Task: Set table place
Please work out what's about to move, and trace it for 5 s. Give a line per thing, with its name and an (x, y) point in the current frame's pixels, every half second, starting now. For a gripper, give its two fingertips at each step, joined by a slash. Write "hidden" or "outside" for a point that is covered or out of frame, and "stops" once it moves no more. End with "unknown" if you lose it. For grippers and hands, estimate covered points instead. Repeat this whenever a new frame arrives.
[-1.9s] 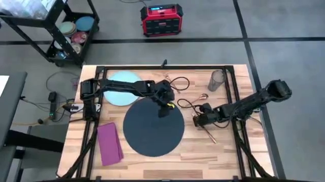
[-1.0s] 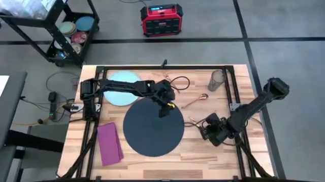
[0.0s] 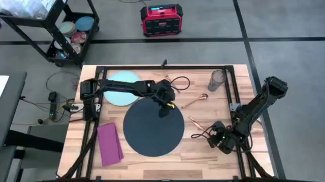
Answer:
copper table knife: (204, 130) (201, 131) (200, 131) (200, 131) (200, 132) (200, 133) (200, 133) (200, 133) (199, 134) stops
left gripper: (174, 107)/(170, 108) (176, 108)/(172, 109) (184, 106)/(181, 117) (191, 104)/(188, 119) (191, 103)/(188, 118) (188, 103)/(185, 116) (189, 102)/(184, 114) (192, 102)/(185, 113) (193, 105)/(185, 116) (193, 107)/(186, 117) (193, 108)/(185, 117)
right gripper: (210, 135)/(209, 140) (207, 139)/(205, 142) (206, 140)/(204, 143) (206, 140)/(204, 143) (206, 140)/(204, 143) stops

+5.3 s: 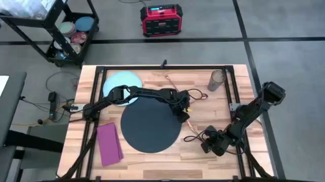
copper table knife: (197, 135) (197, 135) (197, 135) (196, 135) (196, 135) (196, 135) (196, 136) (195, 138) (192, 138) (180, 127) (177, 125)
left gripper: (192, 110)/(185, 118) (194, 107)/(185, 116) (194, 107)/(185, 116) (194, 107)/(185, 117) (193, 108)/(185, 117) (193, 108)/(185, 118) (194, 109)/(185, 119) (195, 110)/(185, 120) (189, 109)/(182, 119) (176, 100)/(169, 107) (173, 109)/(166, 115)
right gripper: (204, 142)/(202, 145) (204, 142)/(202, 145) (203, 142)/(201, 145) (203, 141)/(201, 144) (203, 140)/(200, 144) (203, 139)/(200, 145) (203, 138)/(200, 145) (203, 138)/(200, 145) (203, 138)/(200, 145) (203, 138)/(200, 145) (202, 135)/(200, 142)

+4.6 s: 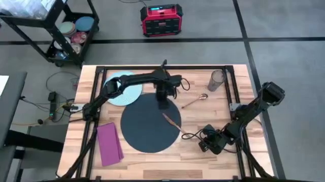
copper table knife: (177, 125) (177, 125) (176, 125) (176, 125) (176, 124) (177, 124) (177, 123) (179, 121) (180, 120) (181, 118) (182, 117)
dark round placemat: (151, 123) (151, 123) (151, 123) (151, 123) (151, 124) (152, 125) (153, 126) (154, 126) (155, 126) (156, 126) (158, 126)
left gripper: (173, 98)/(166, 104) (173, 112)/(167, 117) (173, 125)/(167, 130) (174, 139)/(168, 143) (173, 142)/(166, 147) (171, 145)/(165, 150) (171, 147)/(165, 152) (173, 146)/(167, 152) (175, 146)/(168, 152) (176, 145)/(170, 151) (178, 144)/(171, 151)
right gripper: (203, 138)/(200, 145) (201, 134)/(200, 141) (199, 130)/(201, 137) (198, 126)/(201, 133) (196, 126)/(198, 133) (194, 126)/(195, 133) (193, 125)/(193, 133) (193, 124)/(193, 131) (193, 123)/(193, 130) (192, 119)/(192, 127) (191, 114)/(190, 122)

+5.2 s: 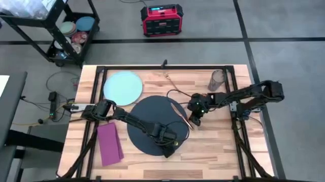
copper table knife: (182, 116) (182, 116) (182, 116) (181, 117) (180, 117) (178, 117) (177, 117) (176, 117) stops
right gripper: (190, 112)/(189, 120) (186, 111)/(186, 119) (186, 110)/(186, 119) (185, 110)/(185, 119) (182, 110)/(182, 119) (180, 109)/(181, 118) (178, 109)/(180, 118) (177, 108)/(179, 117) (176, 111)/(178, 119) stops

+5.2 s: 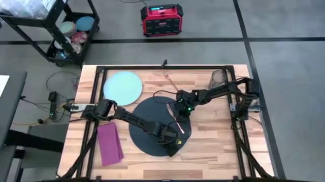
copper table knife: (175, 119) (175, 119) (174, 118) (174, 117) (174, 117) (174, 117) (174, 117) (176, 123) (177, 126) stops
left gripper: (181, 143)/(175, 150) (181, 143)/(175, 150) (182, 142)/(176, 149) (183, 140)/(177, 146) (166, 107)/(164, 114) (159, 114)/(155, 119) (153, 121)/(146, 125) (153, 117)/(145, 121) (168, 107)/(161, 112) (186, 98)/(181, 104) (187, 96)/(181, 102)
right gripper: (175, 112)/(177, 120) (174, 112)/(176, 120) (173, 112)/(175, 120) (179, 101)/(180, 109) (189, 101)/(190, 109) (186, 104)/(187, 112) (182, 108)/(184, 116) (183, 118)/(185, 127) (191, 117)/(192, 125) (203, 109)/(204, 117) (208, 107)/(210, 114)

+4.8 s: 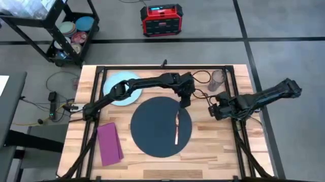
copper spoon: (196, 99) (196, 99) (196, 99) (196, 99) (196, 99) (195, 98) (194, 97) (192, 95) (191, 93) (190, 91) (189, 89)
left gripper: (192, 96)/(186, 103) (181, 95)/(174, 101) (180, 95)/(173, 101) (190, 98)/(182, 104) (189, 100)/(182, 107) (188, 100)/(182, 106) (189, 98)/(184, 103) (190, 96)/(187, 99) (190, 94)/(187, 96) (189, 91)/(186, 94) (188, 88)/(185, 91)
right gripper: (210, 108)/(213, 116) (205, 104)/(206, 112) (205, 102)/(205, 110) (209, 103)/(210, 111) stops

